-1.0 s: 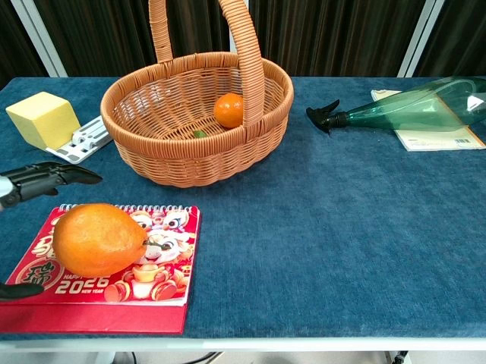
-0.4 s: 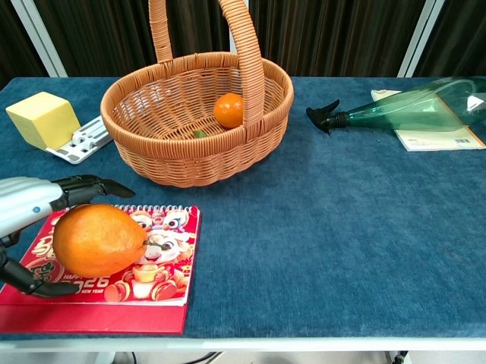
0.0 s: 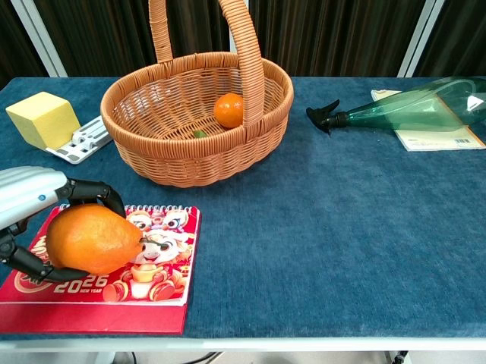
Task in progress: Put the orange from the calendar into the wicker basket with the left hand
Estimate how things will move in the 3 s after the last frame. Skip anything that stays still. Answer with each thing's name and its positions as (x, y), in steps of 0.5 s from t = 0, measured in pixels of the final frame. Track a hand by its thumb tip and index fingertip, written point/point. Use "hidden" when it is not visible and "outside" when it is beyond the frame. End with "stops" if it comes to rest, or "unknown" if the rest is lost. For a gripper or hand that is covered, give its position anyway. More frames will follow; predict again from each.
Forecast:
large orange with stem: (93, 239) (32, 133) (102, 61) (167, 94) (191, 110) (191, 115) (191, 115)
left robot hand: (89, 274)/(125, 220) (18, 175)/(59, 111) (106, 90)/(129, 41) (171, 116)/(189, 75) (189, 126)/(209, 77) (174, 117)/(200, 41) outside

